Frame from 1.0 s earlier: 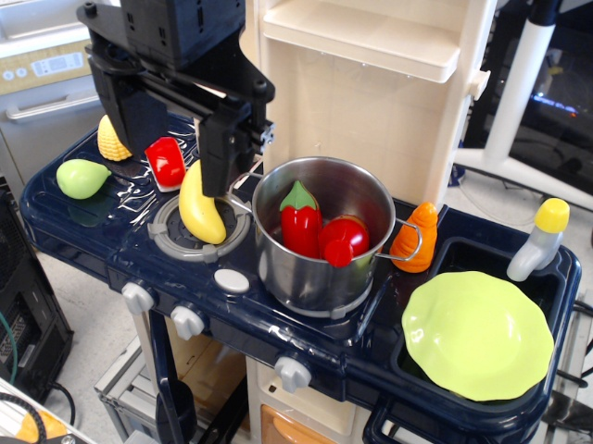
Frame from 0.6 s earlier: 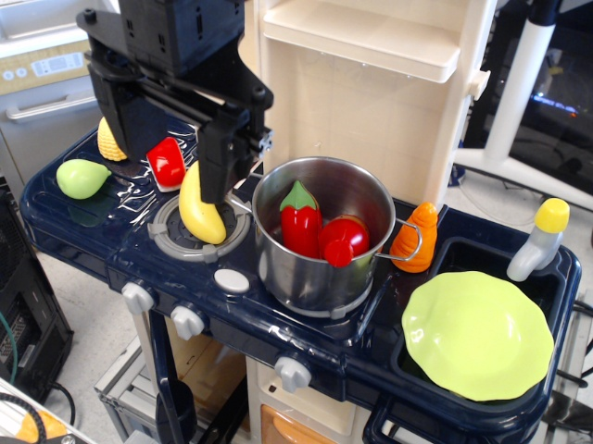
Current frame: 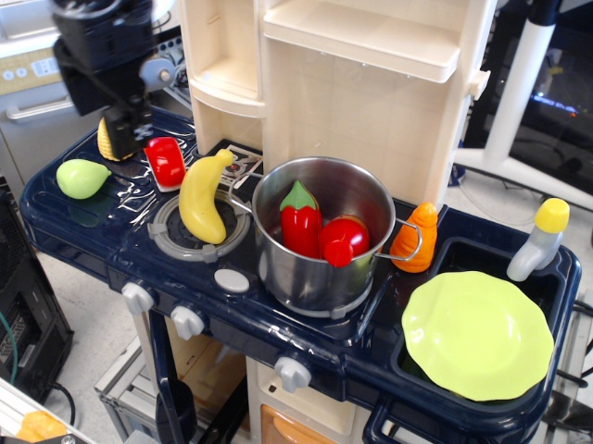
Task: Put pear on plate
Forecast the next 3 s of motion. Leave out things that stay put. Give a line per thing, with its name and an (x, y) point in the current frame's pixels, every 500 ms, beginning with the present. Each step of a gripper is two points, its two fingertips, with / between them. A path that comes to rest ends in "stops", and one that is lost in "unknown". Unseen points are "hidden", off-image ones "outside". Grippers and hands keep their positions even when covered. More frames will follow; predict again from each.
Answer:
light green toy pear: (82, 179) (78, 177) (71, 175) (107, 167) (196, 113) (382, 243) (567, 373)
black robot gripper: (89, 114)/(124, 156) (80, 147)/(104, 182) (66, 172)/(83, 200) (102, 163)/(126, 191) (185, 117)/(228, 145) (366, 239)/(410, 269) (547, 361)/(591, 393)

